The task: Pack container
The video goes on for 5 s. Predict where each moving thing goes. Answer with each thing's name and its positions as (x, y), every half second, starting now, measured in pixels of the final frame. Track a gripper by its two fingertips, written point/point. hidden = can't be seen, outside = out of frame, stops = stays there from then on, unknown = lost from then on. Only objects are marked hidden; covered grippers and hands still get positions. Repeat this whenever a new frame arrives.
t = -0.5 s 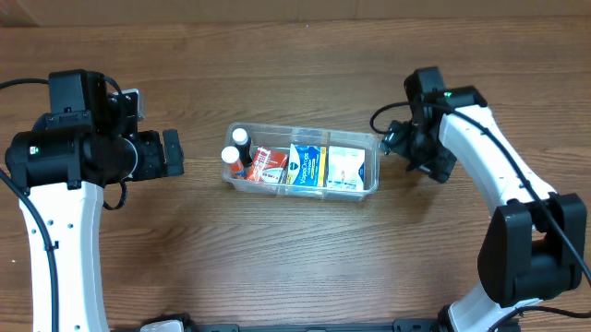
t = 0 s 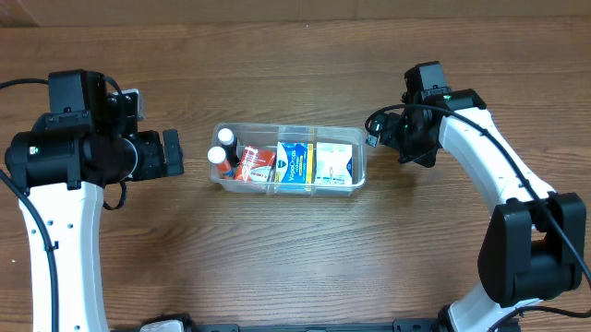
robot's left gripper: (129, 166)/(182, 156) (124, 141)/(178, 133) (118, 146)/(174, 140) (118, 216)/(178, 212) (121, 222)/(180, 217) (121, 222)/(180, 217) (121, 222)/(180, 217) (121, 222)/(180, 217) (121, 222)/(180, 217) (149, 211)/(201, 212) (146, 200)/(193, 193)
robot's right gripper: (368, 141)/(408, 156) (396, 82)/(440, 97) (420, 87)/(471, 102) (431, 190)/(479, 206) (433, 193)/(480, 209) (428, 197)/(475, 204) (419, 186)/(472, 176) (412, 192)/(463, 183) stops

